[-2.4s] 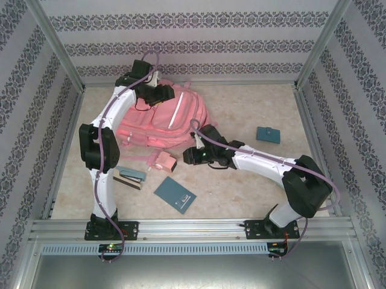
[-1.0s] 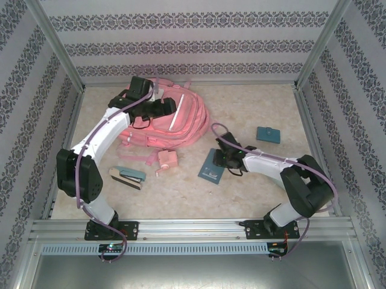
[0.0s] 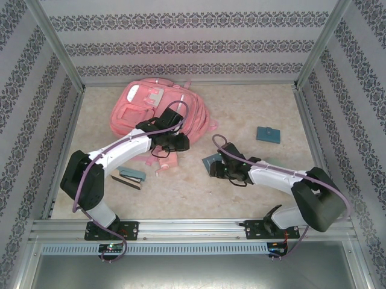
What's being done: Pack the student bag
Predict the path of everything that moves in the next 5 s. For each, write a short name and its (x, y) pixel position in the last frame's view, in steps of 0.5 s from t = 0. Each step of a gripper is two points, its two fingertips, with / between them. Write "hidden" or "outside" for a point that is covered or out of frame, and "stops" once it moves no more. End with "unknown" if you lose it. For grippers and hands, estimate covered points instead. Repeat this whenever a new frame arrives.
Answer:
dark teal notebook: (218, 163) (218, 160) (218, 156) (218, 154) (216, 154) (213, 151) (221, 145) (228, 143) (231, 145) (218, 133) (202, 117)
robot's left gripper: (182, 147)/(187, 147) (187, 149)/(192, 148) (198, 161)/(202, 161) (200, 162)/(203, 162) (198, 163)/(201, 163) (197, 163)/(200, 163) (194, 159)/(204, 160) (194, 115)/(206, 118) (194, 121)/(201, 125) (197, 118)/(197, 118) (187, 98)/(187, 98)
robot's right gripper: (213, 171)/(220, 171) (209, 158)/(217, 159) (228, 148)/(237, 151) (226, 150)/(235, 153) (223, 151)/(231, 153) (214, 150)/(218, 152) (223, 148)/(225, 149) (231, 146)/(232, 147) (233, 149)/(235, 150) (232, 147)/(234, 148) (212, 126)/(213, 127)

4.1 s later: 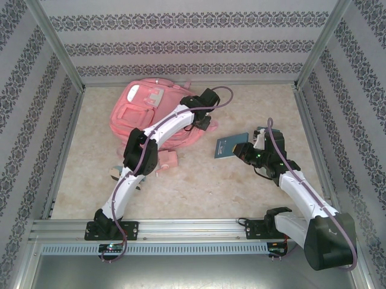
pink backpack: (160, 113) (161, 113) (163, 114) (164, 114) stops
dark teal notebook: (232, 146) (215, 130) (199, 114) hidden hidden hidden hidden hidden hidden hidden hidden
robot's left gripper: (197, 122)/(200, 124) (195, 113)/(196, 114) (185, 97)/(186, 98) (182, 94)/(182, 94) (181, 92)/(182, 92) (181, 93)/(181, 93) (181, 97)/(181, 97) (177, 95)/(178, 95) stops
robot's right gripper: (233, 149)/(235, 151) (230, 146)/(231, 147) (207, 119)/(208, 121) (178, 107)/(179, 108) (159, 101)/(165, 108) (170, 106)/(179, 115) (182, 126)/(192, 129) (160, 163)/(169, 158) (139, 179)/(144, 173) (133, 181)/(137, 176) (131, 181)/(134, 178)

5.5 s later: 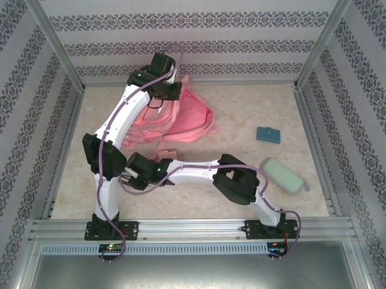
pink backpack: (167, 114) (167, 114) (167, 114) (165, 113) (162, 112) stops
light blue stapler: (128, 177) (128, 177) (131, 176) (144, 168) (172, 143) (194, 117) hidden hidden (177, 113) (178, 112) (173, 113)
robot's right gripper: (133, 182)/(136, 176) (132, 186)/(135, 181) (135, 183)/(135, 183) (148, 178)/(149, 178) (181, 156)/(182, 155) (194, 122)/(195, 122) (180, 114)/(181, 115) (166, 107)/(173, 111) (171, 107)/(180, 110) (179, 111)/(188, 114) (165, 111)/(173, 115)

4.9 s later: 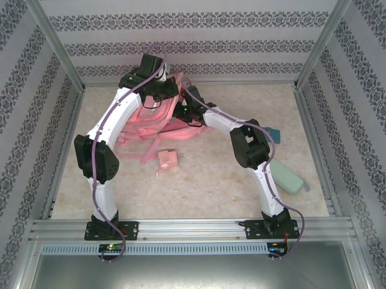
mint green pencil case: (282, 175) (282, 175) (282, 175) (282, 175) (260, 166) (238, 158) (238, 158) (227, 161) (229, 160) (208, 133) (192, 112)
robot's left gripper: (177, 92)/(177, 92) (177, 93)/(178, 93) (181, 99)/(181, 99) (187, 106)/(187, 106) (187, 106)/(187, 105) (187, 106)/(187, 105) (187, 106)/(187, 105) (186, 105)/(187, 105) (186, 105)/(186, 105) (185, 102)/(185, 102) (184, 98)/(184, 98)
robot's right gripper: (168, 112)/(176, 115) (171, 116)/(181, 120) (208, 124)/(220, 128) (267, 146)/(283, 161) (255, 154)/(270, 169) (226, 134)/(242, 146) (234, 145)/(251, 154) (219, 162)/(239, 166) (219, 170)/(235, 168) (206, 145)/(220, 144) (184, 118)/(195, 121)

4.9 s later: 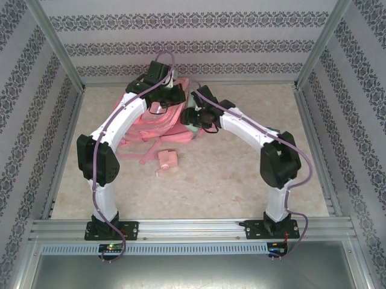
small teal wallet: (268, 135) (268, 135) (268, 135) (268, 135) hidden (268, 135) (268, 135) (256, 137) (243, 138) stops
robot's right gripper: (185, 120)/(197, 122) (178, 111)/(191, 116) (176, 111)/(193, 117) (181, 111)/(200, 116) (182, 112)/(201, 116) (206, 109)/(224, 117) (253, 120)/(269, 131) (242, 129)/(258, 138) (236, 124)/(251, 132) (213, 118)/(213, 118) (198, 120)/(198, 120)

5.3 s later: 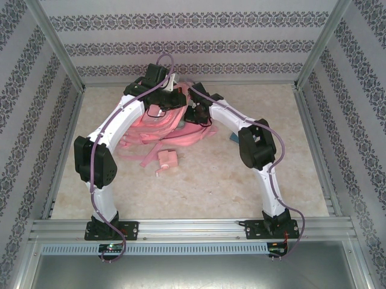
small teal wallet: (243, 138) (243, 138) (242, 139) (240, 142) (237, 142) (227, 138) (211, 130) (196, 122) stops
robot's right gripper: (189, 120)/(190, 120) (208, 116)/(217, 119) (239, 128)/(254, 133) (235, 132)/(251, 138) (227, 144)/(245, 146) (228, 143)/(240, 144) (204, 117)/(214, 120) (190, 118)/(205, 124) (192, 116)/(202, 120) (193, 123)/(195, 124) (186, 121)/(197, 123)

